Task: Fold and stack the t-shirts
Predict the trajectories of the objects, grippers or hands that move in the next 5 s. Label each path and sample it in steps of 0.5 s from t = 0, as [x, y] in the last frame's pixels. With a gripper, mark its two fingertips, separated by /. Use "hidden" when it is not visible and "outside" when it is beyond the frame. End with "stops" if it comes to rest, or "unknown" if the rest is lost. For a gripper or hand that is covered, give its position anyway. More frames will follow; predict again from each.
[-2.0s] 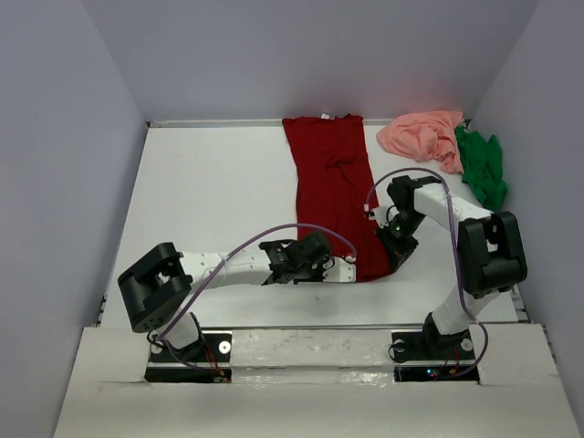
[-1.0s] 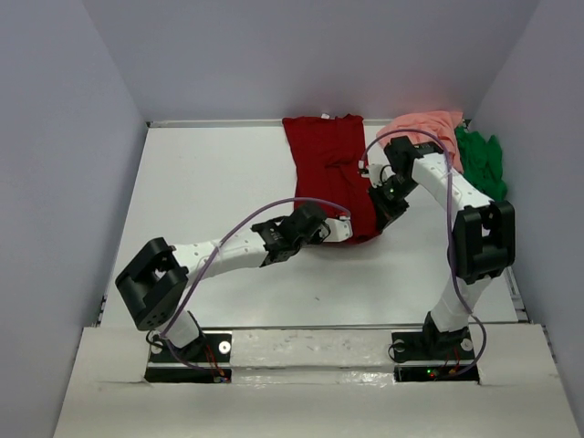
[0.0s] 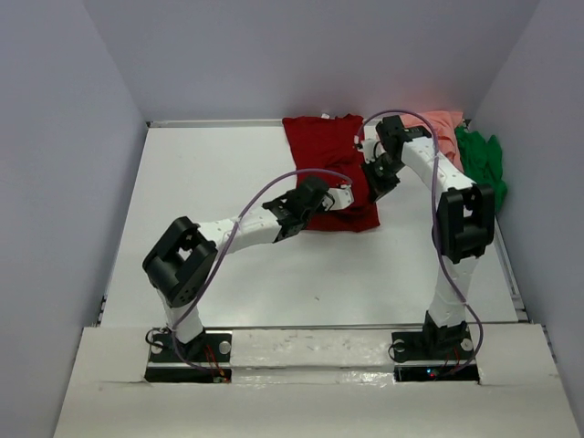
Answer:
robot's left gripper: [301, 191]/[301, 191] [300, 182]/[300, 182] [302, 171]/[302, 171] [301, 175]/[301, 175] [299, 159]/[305, 171] [264, 111]/[281, 133] [216, 167]/[233, 184] [219, 202]/[222, 205] [207, 212]/[220, 223] stops
robot's right gripper: [372, 201]/[372, 201] [374, 183]/[374, 183] [376, 174]/[376, 174] [373, 175]/[373, 175] [364, 176]/[385, 167] [375, 145]/[402, 133] [394, 197]/[394, 197] [390, 219]/[390, 219] [382, 200]/[382, 200] [375, 200]/[375, 200] [374, 208]/[374, 208]

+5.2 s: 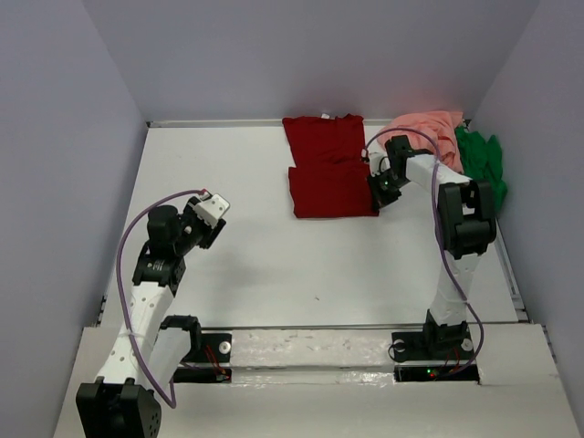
robot's left gripper: [205, 211]/[219, 223] [207, 211]/[223, 225] [224, 200]/[231, 207] [258, 200]/[263, 209] [284, 205]/[288, 211] [295, 217]/[298, 219] [292, 221]/[295, 222] [305, 212]/[305, 212] [317, 213]/[317, 213] [308, 210]/[308, 210] [302, 214]/[302, 214]
robot's right gripper: [373, 211]/[373, 211] [374, 200]/[374, 200] [388, 201]/[388, 201] [389, 214]/[395, 211] [383, 210]/[395, 205] [383, 211]/[395, 206] stops

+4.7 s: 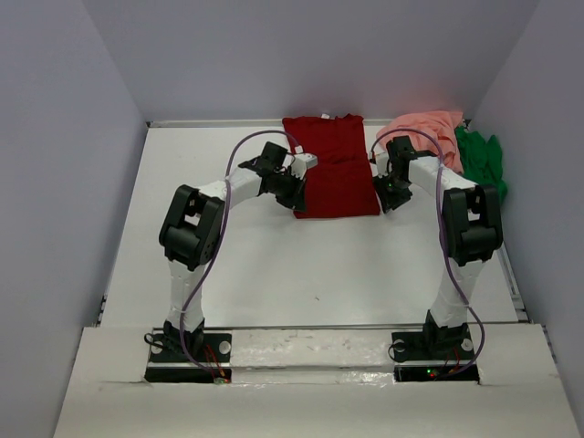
robot's left gripper: [306, 210]/[306, 210] [301, 215]/[301, 215] [302, 215]/[302, 215] [296, 204]/[296, 204] [284, 198]/[284, 198] [280, 199]/[280, 199] [278, 212]/[287, 214] [290, 222]/[296, 223] [291, 218]/[299, 219] [302, 216]/[309, 218] [305, 220]/[305, 220]
robot's right gripper: [384, 212]/[392, 208] [384, 213]/[392, 209] [379, 213]/[396, 206] [371, 207]/[384, 202] [369, 215]/[381, 211] [373, 213]/[374, 213] stops

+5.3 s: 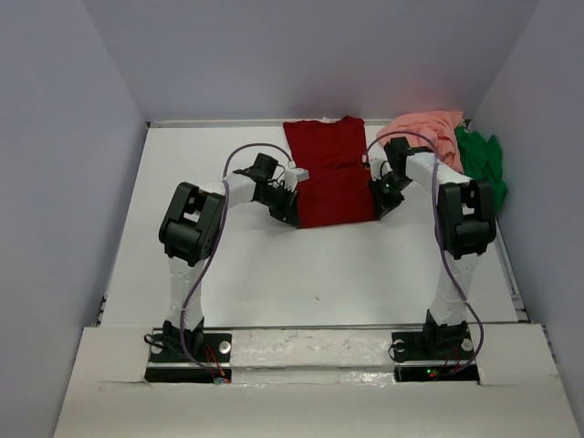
dark red t-shirt: [331, 173] [332, 185] [329, 203] [329, 199] [328, 195] [327, 191] [325, 189] stops
robot's left gripper: [300, 225]/[300, 225] [292, 235]/[292, 235] [285, 257]/[285, 257] [287, 237]/[287, 237] [289, 222]/[289, 222] [286, 199]/[286, 199] [286, 195]/[286, 195] [277, 181]/[280, 186] [243, 133]/[266, 147] [200, 165]/[227, 178] [193, 169]/[221, 181]
robot's right gripper: [377, 218]/[378, 217] [386, 225]/[387, 225] [391, 237]/[392, 236] [391, 220]/[392, 220] [387, 202]/[388, 202] [377, 186]/[378, 186] [366, 171]/[367, 171] [352, 175]/[369, 163] [355, 161]/[375, 148] [351, 144]/[354, 141] [330, 178]/[330, 178]

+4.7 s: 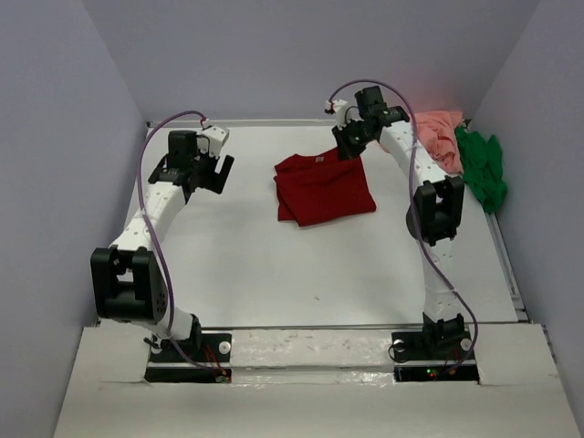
robot's left gripper: [195, 168]/[222, 180] [193, 170]/[221, 183] [194, 175]/[222, 187] [194, 175]/[222, 188] [201, 182]/[227, 195] [201, 183]/[227, 196] [200, 185]/[227, 199] [199, 185]/[226, 198] [187, 184]/[216, 193] [180, 184]/[209, 192] [181, 186]/[211, 193]
robot's right gripper: [339, 158]/[339, 158] [330, 178]/[330, 178] [336, 172]/[336, 172] [334, 175]/[342, 167] [318, 196]/[318, 196] [307, 212]/[307, 212] [303, 222]/[303, 222] [301, 218]/[304, 213] [324, 232]/[332, 210] [316, 233]/[320, 210] [313, 233]/[315, 210]

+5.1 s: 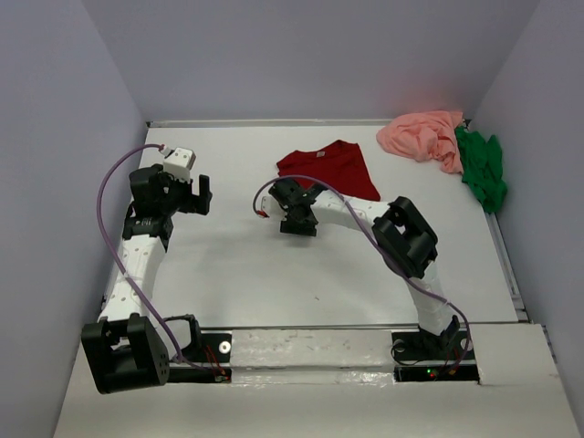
robot's left gripper: [181, 186]/[211, 194] [184, 187]/[212, 195] [204, 196]/[228, 201] [217, 210]/[236, 205] [234, 206]/[247, 195] [265, 206]/[273, 193] [280, 204]/[286, 189] [290, 199]/[297, 184] [297, 198]/[299, 193] stops
robot's right gripper: [311, 228]/[313, 207] [311, 217]/[311, 217] [300, 206]/[301, 206] [297, 199]/[298, 199] [299, 201]/[299, 201] [300, 203]/[300, 202] [300, 201]/[300, 201] [300, 201]/[301, 201] [301, 202]/[301, 202] [298, 217]/[305, 192] [333, 176]/[352, 147]

